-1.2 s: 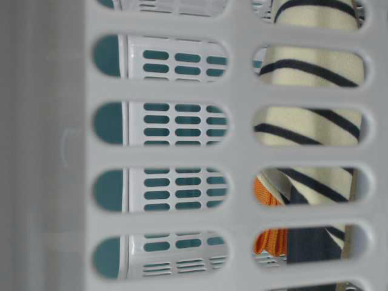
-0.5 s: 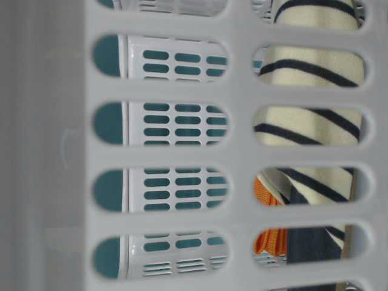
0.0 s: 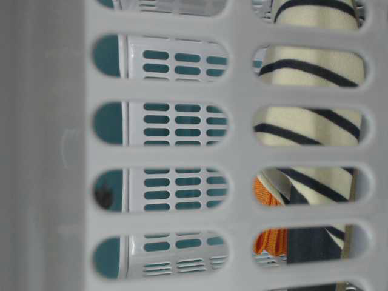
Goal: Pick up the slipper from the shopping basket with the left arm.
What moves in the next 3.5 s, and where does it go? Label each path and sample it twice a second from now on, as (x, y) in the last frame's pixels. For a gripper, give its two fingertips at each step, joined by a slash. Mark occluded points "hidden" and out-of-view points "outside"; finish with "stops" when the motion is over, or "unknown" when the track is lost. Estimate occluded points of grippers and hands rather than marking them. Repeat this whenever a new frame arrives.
cream and navy striped slipper: (314, 142) (314, 142) (316, 142) (319, 142) hidden hidden hidden (76, 176)
black robot gripper: (112, 200)/(107, 189) (185, 136)/(178, 130) (291, 138)/(280, 113) (348, 152)/(335, 103) outside outside outside outside

